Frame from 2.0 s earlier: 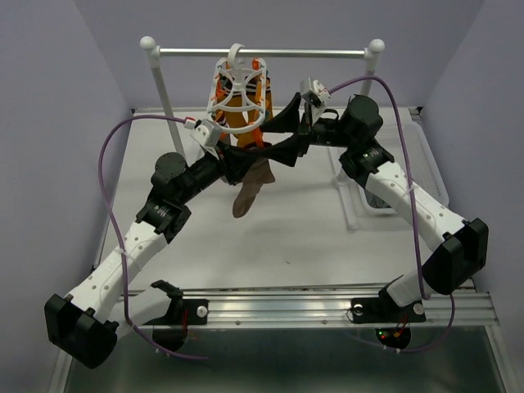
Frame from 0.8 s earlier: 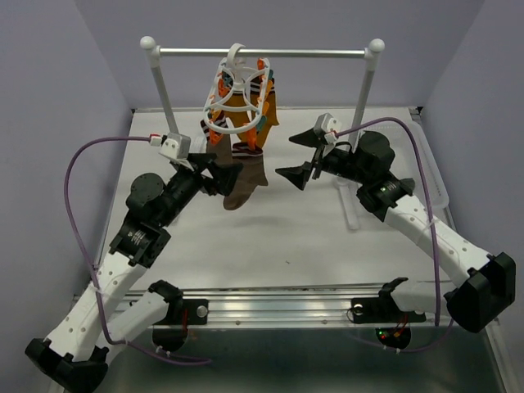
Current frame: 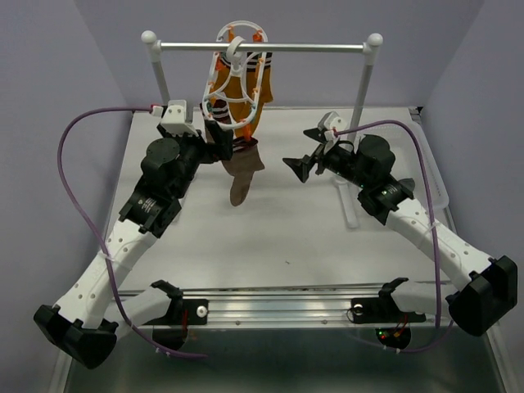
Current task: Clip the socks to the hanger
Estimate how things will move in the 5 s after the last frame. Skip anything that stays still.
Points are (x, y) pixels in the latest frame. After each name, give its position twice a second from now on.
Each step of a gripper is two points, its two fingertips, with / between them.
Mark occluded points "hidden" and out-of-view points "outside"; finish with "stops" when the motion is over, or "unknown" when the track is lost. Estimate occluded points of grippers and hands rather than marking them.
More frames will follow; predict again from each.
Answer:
white clip hanger: (237, 80) (242, 77) (243, 84) (239, 82) (239, 82) (238, 82) (238, 84) (237, 87) (239, 90) stops
gray sock: (393, 185) (393, 185) (393, 185) (393, 185) (393, 185) (393, 185) (393, 185) (393, 185) (391, 183) (386, 178) (383, 161)
brown sock with striped cuff: (243, 169) (227, 162) (209, 160) (199, 149) (204, 149) (200, 147) (209, 159) (214, 163) (232, 168) (242, 170) (244, 171)
brown sock with striped cuff: (221, 136) (224, 127) (230, 135) (225, 127) (228, 127) (223, 128) (227, 135) (220, 139) (223, 143) (225, 146) (226, 146)
mustard sock with striped cuff: (258, 92) (285, 98) (295, 127) (284, 135) (292, 139) (283, 137) (292, 130) (280, 122) (278, 114) (271, 110) (270, 110)
mustard sock with striped cuff: (233, 90) (264, 86) (288, 102) (285, 108) (289, 110) (284, 108) (283, 103) (266, 100) (258, 99) (247, 100) (246, 100)
robot's left gripper: (199, 130)/(230, 130) (173, 125)/(205, 117) (156, 121)/(187, 107) (158, 119)/(189, 105) (158, 115)/(189, 101) (154, 113)/(186, 99) (154, 121)/(186, 113) (159, 123)/(192, 118) (160, 125)/(193, 120) (158, 128)/(191, 122) (164, 128)/(197, 125)
robot's right gripper: (283, 156)/(303, 132) (287, 155)/(309, 132) (293, 147)/(319, 129) (298, 147)/(325, 131) (307, 142)/(335, 129) (316, 143)/(346, 134) (349, 141)/(379, 145) (389, 150)/(413, 167) (383, 173)/(406, 186) (385, 186)/(386, 186) (400, 156)/(400, 156)

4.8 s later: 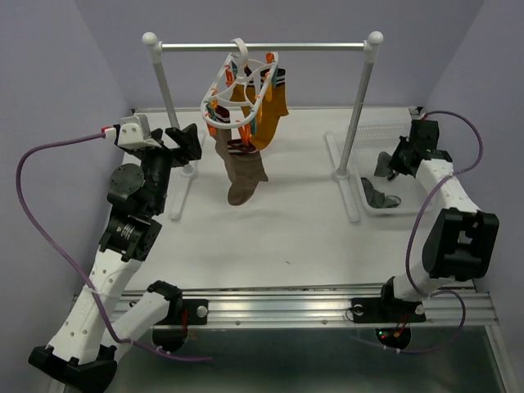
gray sock: (386, 165) (378, 152) (365, 147) (336, 164) (316, 173) (308, 172) (302, 173) (299, 175) (295, 178) stops
brown sock with striped cuff: (246, 171) (240, 170) (234, 169) (231, 167) (228, 166) (223, 164) (220, 163) (216, 163) (213, 162) stops
brown sock with striped cuff: (227, 147) (224, 145) (223, 142) (222, 142) (222, 141) (221, 140) stops
mustard sock with striped cuff: (269, 109) (272, 111) (275, 113) (277, 115) (278, 117) (279, 118) (281, 119) (282, 121) (284, 123) stops
mustard sock with striped cuff: (245, 101) (250, 100) (254, 99) (256, 99) (259, 99) (262, 100) (265, 100) (267, 100) (270, 101) stops
robot's left gripper: (161, 128)/(194, 124) (171, 127)/(204, 127) (212, 142)/(238, 163) (228, 168)/(245, 190) (265, 191)/(279, 207) (278, 194)/(289, 207) (287, 184)/(296, 197) (291, 180)/(297, 194) (296, 184)/(300, 194) (293, 182)/(293, 183) (287, 175)/(287, 175)
robot's right gripper: (394, 167)/(394, 167) (398, 150)/(398, 150) (373, 140)/(373, 140) (338, 169)/(338, 169) (323, 179)/(323, 179) (320, 175)/(320, 175) (318, 170)/(318, 170) (315, 170)/(315, 170) (311, 174)/(311, 174) (311, 173)/(311, 173) (311, 174)/(312, 169)

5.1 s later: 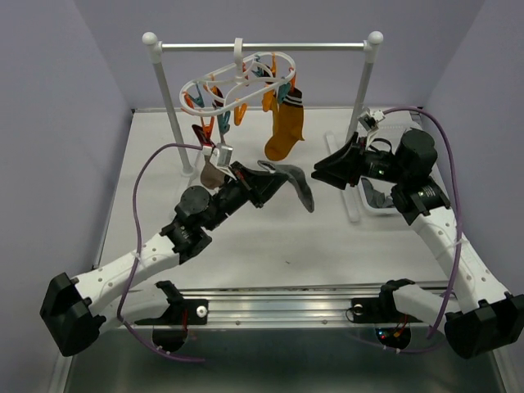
gray sock: (292, 180) (280, 211) (269, 242) (277, 241) (286, 241) (284, 227) (282, 209) (276, 190) (271, 175) stops
robot's left gripper: (286, 174)/(286, 174) (280, 209)/(280, 209) (282, 233)/(282, 233) (292, 243)/(292, 243) (294, 240)/(294, 240) (292, 238)/(292, 238) (265, 210)/(276, 241) (259, 182)/(283, 198) (239, 164)/(265, 176) (248, 160)/(273, 170) (254, 156)/(273, 164)
robot's right gripper: (311, 174)/(313, 166) (306, 170)/(314, 158) (309, 198)/(304, 170) (295, 227)/(281, 205) (291, 240)/(277, 223) (284, 235)/(284, 235) (275, 202)/(275, 202) (269, 169)/(270, 169) (267, 169)/(267, 168) (265, 171)/(265, 171) (265, 173)/(265, 172)

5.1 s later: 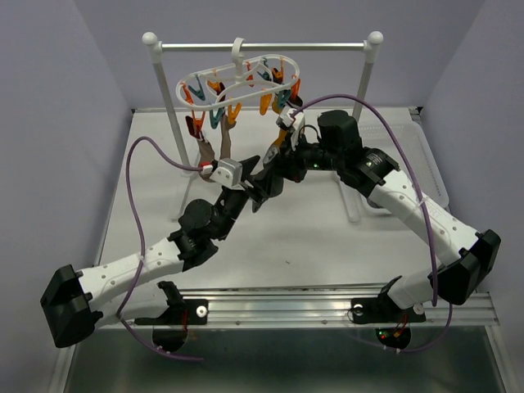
gray sock: (269, 179) (264, 177) (259, 180) (258, 192) (258, 198) (260, 197) (258, 189) (254, 182) (244, 171) (234, 159) (227, 155)
robot's left gripper: (258, 155)/(275, 162) (268, 159)/(268, 159) (255, 170)/(255, 170) (261, 174)/(261, 174) (259, 185)/(259, 185) (260, 180)/(260, 180) (245, 169)/(245, 169) (250, 166)/(250, 166) (235, 151)/(235, 151) (222, 144)/(222, 144) (218, 144)/(218, 144)
robot's right gripper: (266, 171)/(267, 171) (265, 176)/(278, 157) (278, 169)/(300, 147) (266, 200)/(268, 168) (269, 192)/(270, 161) (270, 180)/(270, 180) (273, 168)/(273, 168) (268, 168)/(278, 139) (271, 138)/(295, 120) (279, 117)/(306, 101) (245, 133)/(260, 119)

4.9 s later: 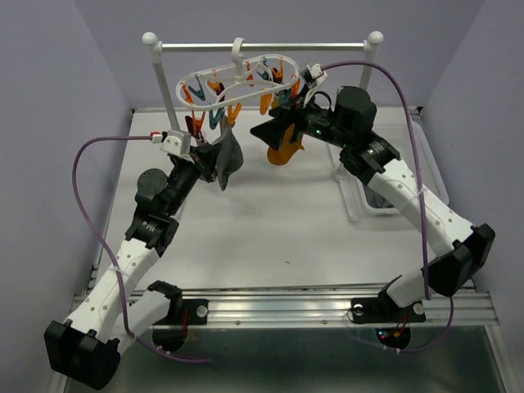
robot's left gripper: (219, 144)/(219, 144) (214, 143)/(214, 143) (218, 144)/(218, 144) (219, 139)/(219, 139) (222, 138)/(222, 138) (223, 137)/(223, 137) (225, 137)/(225, 137) (227, 138)/(227, 138) (228, 138)/(228, 138) (228, 138)/(228, 138) (226, 148)/(226, 148)
robot's right gripper: (251, 128)/(268, 112) (226, 128)/(245, 116) (223, 111)/(249, 103) (219, 114)/(245, 108) (221, 108)/(244, 104) (218, 113)/(241, 109) (219, 107)/(241, 104) (222, 105)/(242, 102) (228, 103)/(238, 101) stops

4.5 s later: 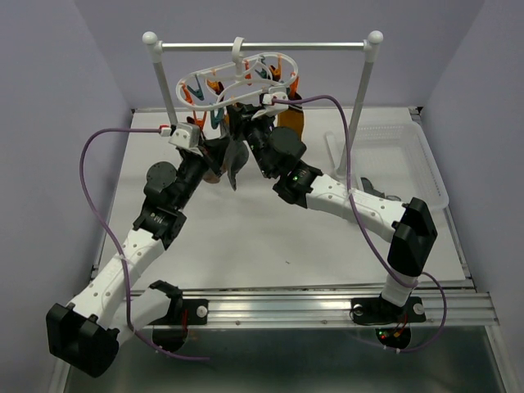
gray sock: (236, 155) (237, 156) (238, 157) (239, 156) (241, 154) (241, 153) (241, 150) (240, 145) (234, 141) stops
brown sock with striped cuff: (206, 152) (207, 155) (208, 157) (209, 158) (211, 157) (212, 157) (211, 156) (208, 155) (200, 148) (198, 145) (198, 143)
mustard sock with striped cuff: (288, 129) (287, 127) (285, 126) (285, 125) (286, 125) (287, 124) (287, 125) (288, 128) (289, 133) stops
mustard sock with striped cuff: (279, 102) (275, 102) (271, 102) (271, 101) (273, 101) (274, 101) (276, 101) (279, 103) (285, 106) stops
robot's left gripper: (227, 138)/(227, 138) (230, 154)/(230, 154) (234, 151)/(234, 151) (231, 139)/(231, 139) (235, 136)/(235, 136) (235, 134)/(235, 134) (235, 129)/(235, 129) (230, 127)/(238, 130) (212, 125)/(240, 136) (206, 153)/(233, 163) (206, 160)/(231, 163)
robot's right gripper: (229, 103)/(236, 102) (231, 104)/(237, 103) (233, 104)/(239, 102) (236, 103)/(242, 102) (235, 105)/(241, 103) (236, 104)/(242, 103) (234, 106)/(244, 104) (229, 111)/(259, 107) (248, 120)/(282, 114) (298, 134)/(330, 132) (375, 155)/(399, 170)

